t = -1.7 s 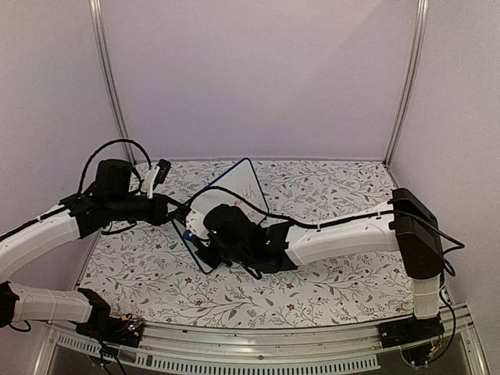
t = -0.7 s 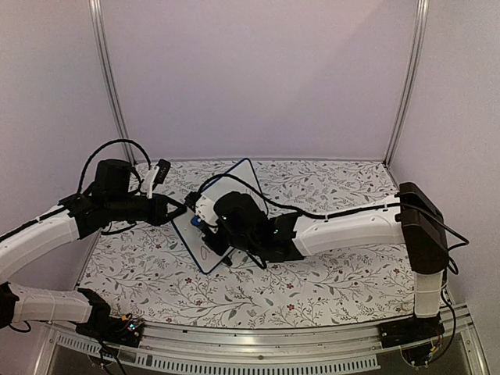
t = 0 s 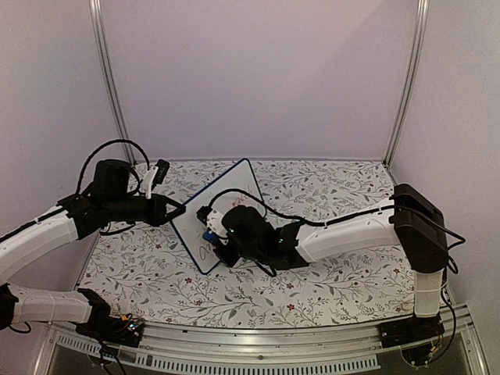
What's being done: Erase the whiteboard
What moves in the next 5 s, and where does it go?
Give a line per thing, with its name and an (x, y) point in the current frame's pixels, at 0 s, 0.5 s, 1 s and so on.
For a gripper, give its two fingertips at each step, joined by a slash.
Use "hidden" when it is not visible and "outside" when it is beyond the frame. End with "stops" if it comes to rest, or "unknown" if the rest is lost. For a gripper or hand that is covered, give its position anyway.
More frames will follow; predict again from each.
blue eraser: (211, 240) (204, 231) (199, 225) (202, 232) (204, 237) (205, 238) (202, 235) (201, 234) (201, 236) (206, 244) (197, 233)
robot's right gripper: (213, 239)/(218, 234) (209, 229)/(214, 224) (198, 226)/(202, 221) (201, 234)/(206, 229) (205, 239)/(210, 234) (206, 240)/(211, 235) (203, 236)/(207, 231) (202, 235)/(206, 230) (202, 238)/(207, 233) (207, 246)/(211, 241) (200, 234)/(204, 229)

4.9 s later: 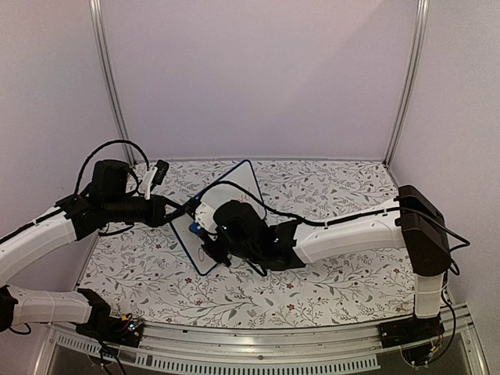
blue eraser: (198, 232) (196, 236) (197, 238) (202, 239) (208, 239) (212, 236) (208, 219) (209, 233) (210, 238) (211, 237) (209, 225)
robot's right gripper: (199, 233)/(204, 228) (213, 253)/(217, 248) (197, 237)/(201, 232) (206, 247)/(210, 242) (201, 233)/(205, 228) (215, 235)/(219, 230) (209, 218)/(214, 214) (210, 235)/(215, 230) (201, 225)/(206, 220) (215, 242)/(219, 238) (209, 218)/(213, 214)

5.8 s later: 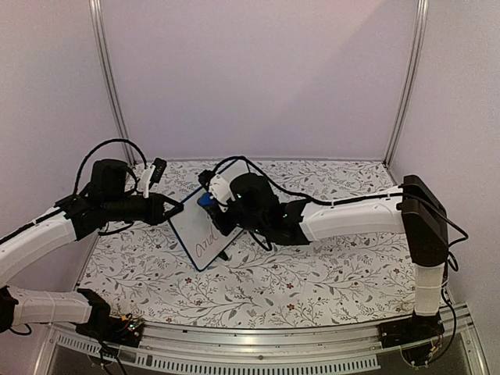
blue eraser: (207, 205) (209, 209) (210, 213) (216, 225) (218, 225) (221, 227) (221, 221) (229, 222) (221, 207) (225, 216) (233, 207)
robot's right gripper: (208, 206)/(213, 201) (219, 230)/(223, 226) (211, 215)/(216, 211) (220, 230)/(224, 226) (209, 208)/(213, 204) (224, 231)/(228, 228) (220, 217)/(224, 213) (229, 223)/(234, 220) (221, 208)/(225, 204) (226, 218)/(230, 215) (232, 210)/(236, 206)

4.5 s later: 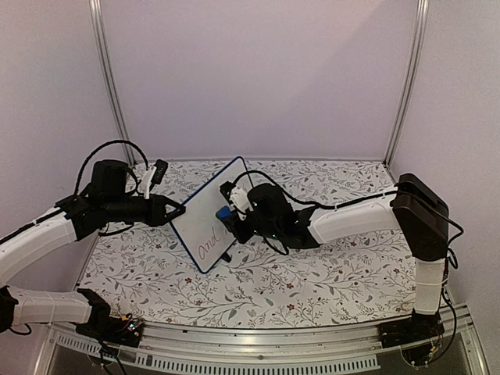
blue eraser: (225, 216) (234, 206) (249, 194) (250, 195) (244, 198) (239, 205) (234, 205) (230, 202) (230, 209) (232, 217) (234, 206)
robot's left gripper: (182, 208)/(185, 209) (177, 204)/(191, 207) (178, 174)/(200, 173) (194, 180)/(212, 180) (197, 187)/(210, 187) (204, 187)/(208, 187) stops
robot's right gripper: (226, 218)/(230, 215) (233, 209)/(237, 206) (248, 197)/(253, 194) (253, 192)/(257, 190) (243, 200)/(247, 199) (238, 208)/(242, 206) (234, 219)/(238, 216) (228, 205)/(233, 203) (229, 219)/(234, 216) (231, 222)/(236, 220) (234, 207)/(238, 204)

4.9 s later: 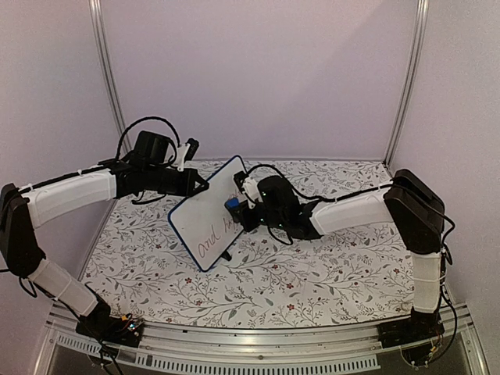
blue eraser: (234, 207) (234, 200) (235, 199) (238, 213) (237, 207) (236, 198) (238, 199) (241, 209) (242, 209) (244, 209) (242, 200)
robot's right gripper: (233, 209)/(238, 207) (235, 201)/(239, 199) (234, 201)/(239, 198) (237, 217)/(241, 215) (237, 210)/(242, 208) (236, 200)/(241, 197) (237, 198)/(241, 195) (242, 211)/(246, 208) (238, 196)/(243, 193) (242, 205)/(247, 202) (241, 202)/(246, 199)

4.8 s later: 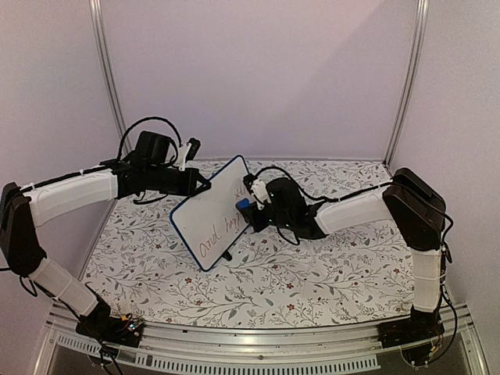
blue eraser: (244, 208) (240, 183) (248, 206) (242, 190) (244, 202) (242, 200) (240, 202) (238, 204) (237, 183) (245, 194) (244, 188)
robot's right gripper: (244, 210)/(249, 207) (240, 185)/(244, 182) (247, 209)/(252, 207) (241, 193)/(245, 190) (243, 206)/(247, 203) (242, 206)/(246, 203) (236, 183)/(241, 181) (236, 208)/(241, 205) (237, 188)/(242, 185) (244, 194)/(249, 191) (247, 199)/(252, 196)

